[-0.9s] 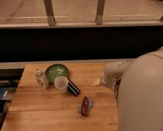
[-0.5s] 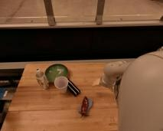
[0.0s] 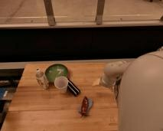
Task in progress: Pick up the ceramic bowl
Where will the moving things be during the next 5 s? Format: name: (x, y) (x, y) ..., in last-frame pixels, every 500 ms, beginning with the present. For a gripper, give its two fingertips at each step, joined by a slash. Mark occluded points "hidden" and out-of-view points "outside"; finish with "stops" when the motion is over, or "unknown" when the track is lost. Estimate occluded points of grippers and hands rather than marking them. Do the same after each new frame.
robot's right gripper: (94, 87)/(111, 90) (94, 87)/(110, 90) (94, 87)/(110, 90) (94, 87)/(110, 90) (94, 87)/(110, 90) (94, 87)/(110, 90) (94, 87)/(110, 90) (93, 85)/(110, 87) (82, 76)/(98, 77) (67, 73)/(82, 71) (67, 73)/(82, 71)

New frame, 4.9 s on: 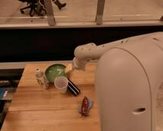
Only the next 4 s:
green ceramic bowl: (57, 73) (57, 73) (57, 73) (57, 73) (57, 73) (57, 73) (55, 74) (55, 75) (59, 67)
robot's right gripper: (67, 73)/(82, 71) (67, 70)/(82, 68) (64, 66)/(78, 64) (60, 68)/(74, 67) (58, 71)/(72, 70) (60, 74)/(69, 73) (64, 74)/(66, 73) (65, 73)/(66, 73) (69, 65)/(70, 65)

